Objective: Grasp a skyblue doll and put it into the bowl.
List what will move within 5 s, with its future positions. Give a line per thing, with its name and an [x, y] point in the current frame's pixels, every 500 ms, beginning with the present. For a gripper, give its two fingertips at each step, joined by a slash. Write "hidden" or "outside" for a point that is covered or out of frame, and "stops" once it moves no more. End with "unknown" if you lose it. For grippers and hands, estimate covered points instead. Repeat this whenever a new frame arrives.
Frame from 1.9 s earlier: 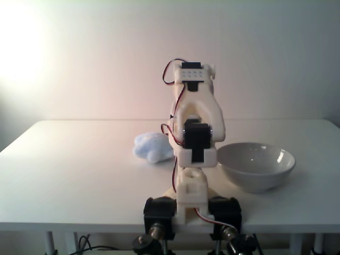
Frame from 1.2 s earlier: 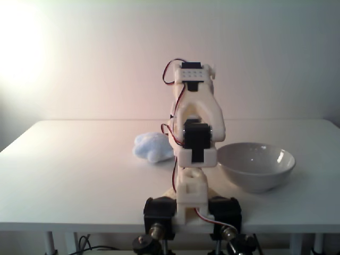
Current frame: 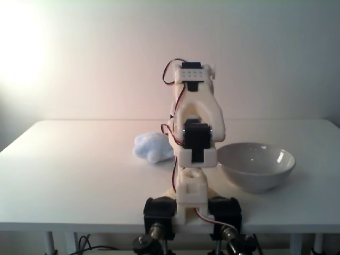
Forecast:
white robot gripper: [183, 145]/[191, 145] [183, 145]/[191, 145] [168, 129]/[193, 134] [159, 101]/[195, 109] [155, 80]/[192, 85] [146, 93]/[184, 97] [137, 106]/[176, 109] [132, 119]/[171, 120] [135, 130]/[172, 130] [131, 135]/[176, 139] [134, 140]/[177, 145]

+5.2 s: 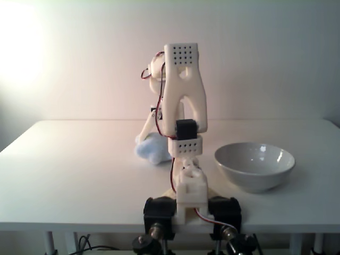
sky-blue plush doll: [157, 148] [159, 148] [161, 147] [164, 123] [169, 98] [191, 91] [218, 89] [245, 87] [242, 120] [251, 122] [250, 134]
white robot gripper: [138, 144]/[176, 147] [144, 143]/[174, 146] [151, 142]/[172, 145] [154, 118]/[174, 121] [159, 95]/[179, 97] [182, 88]/[201, 91] [208, 86]/[226, 90] [235, 83]/[251, 88] [233, 113]/[249, 120] [242, 115]/[256, 123] [240, 108]/[258, 121]

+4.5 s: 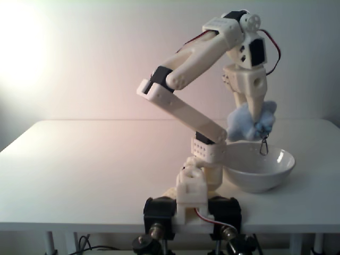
sky-blue plush doll: [251, 122] [250, 134] [248, 147] [246, 159] stops
white robot gripper: [242, 115]/[256, 123] [240, 108]/[258, 121] [237, 101]/[260, 118] [235, 94]/[263, 115] [226, 66]/[237, 74] [177, 79]/[186, 79] [184, 133]/[192, 133] [184, 147]/[191, 147] [184, 155]/[191, 155] stops

